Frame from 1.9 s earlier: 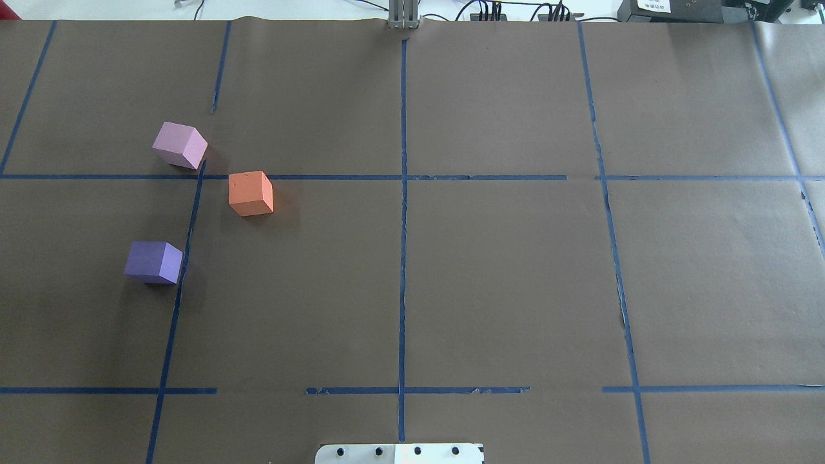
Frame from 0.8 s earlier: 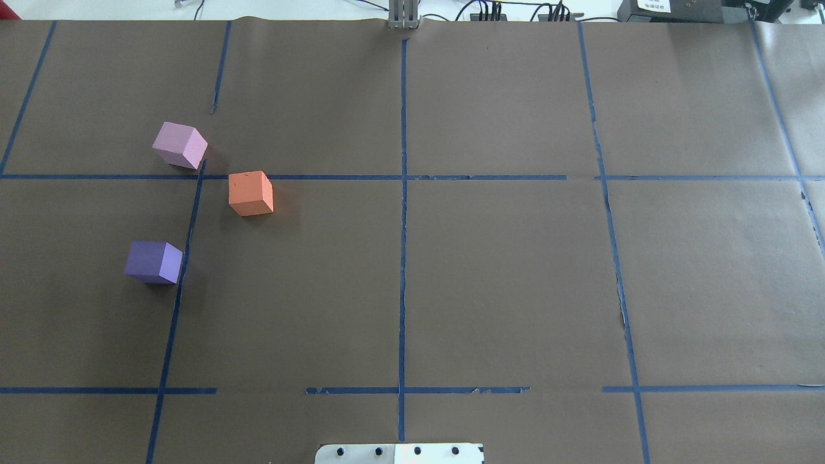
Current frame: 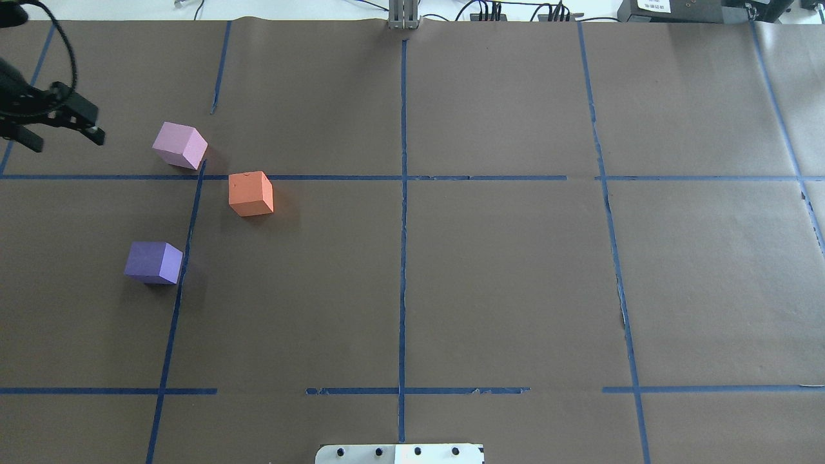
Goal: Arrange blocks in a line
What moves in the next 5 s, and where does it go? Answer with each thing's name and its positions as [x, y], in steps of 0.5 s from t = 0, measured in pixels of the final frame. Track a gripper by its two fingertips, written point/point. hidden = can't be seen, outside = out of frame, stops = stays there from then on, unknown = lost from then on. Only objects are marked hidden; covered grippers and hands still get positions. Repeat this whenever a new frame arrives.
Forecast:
orange block: [250, 193] [250, 193] [250, 193] [250, 193] [250, 193] [250, 193] [250, 193] [250, 193] [251, 192] [243, 177] [223, 171]
robot's left gripper: [26, 144]/[84, 139] [163, 175]/[217, 168] [206, 190]/[257, 186] [212, 191]/[262, 187] [216, 191]/[264, 187] [223, 190]/[270, 185] [230, 202]/[277, 197] [232, 203]/[278, 198] [237, 203]/[273, 199] [232, 184]/[261, 180] [195, 174]/[229, 170]

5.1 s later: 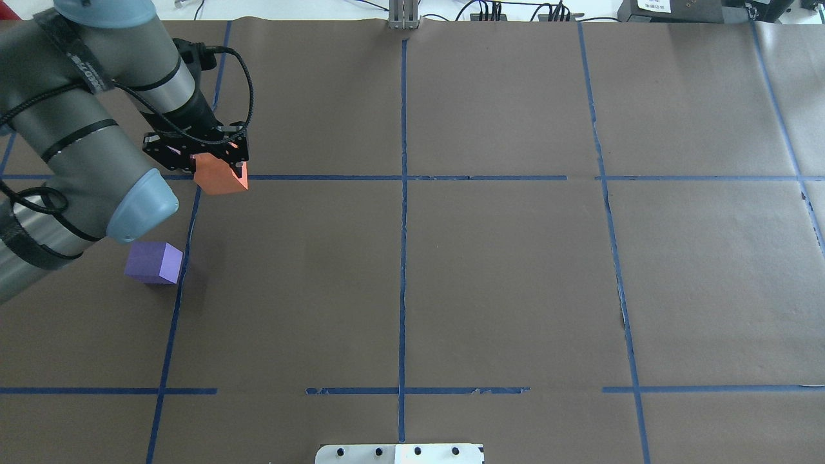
orange block: [220, 170] [116, 132] [114, 144] [132, 160] [142, 171] [151, 182] [157, 189] stops
robot's left gripper: [187, 170]/[221, 167] [98, 132]/[134, 134] [101, 149]/[134, 152] [133, 178]/[163, 183] [139, 184]/[167, 189] [139, 187]/[167, 192] [144, 193]/[171, 198] [147, 195]/[174, 200] [146, 196]/[174, 201] [138, 191]/[182, 199] [123, 174]/[169, 181]

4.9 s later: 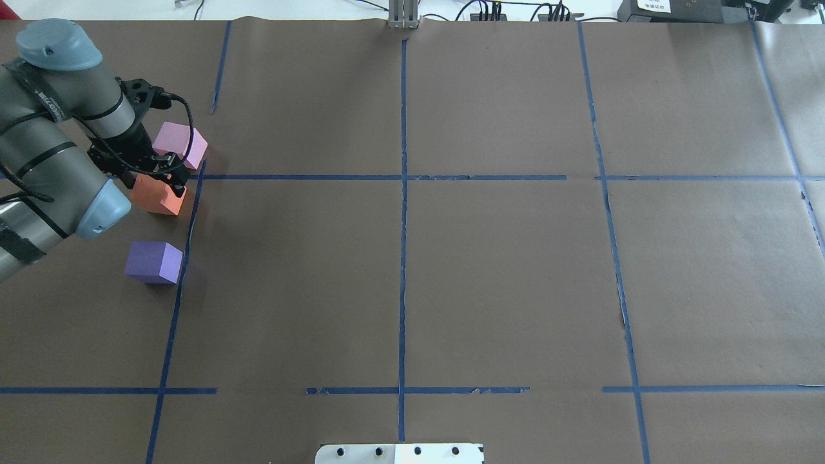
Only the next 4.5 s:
robot's left gripper: [130, 181]/[175, 188] [60, 126]/[112, 132] outside outside outside outside outside stops

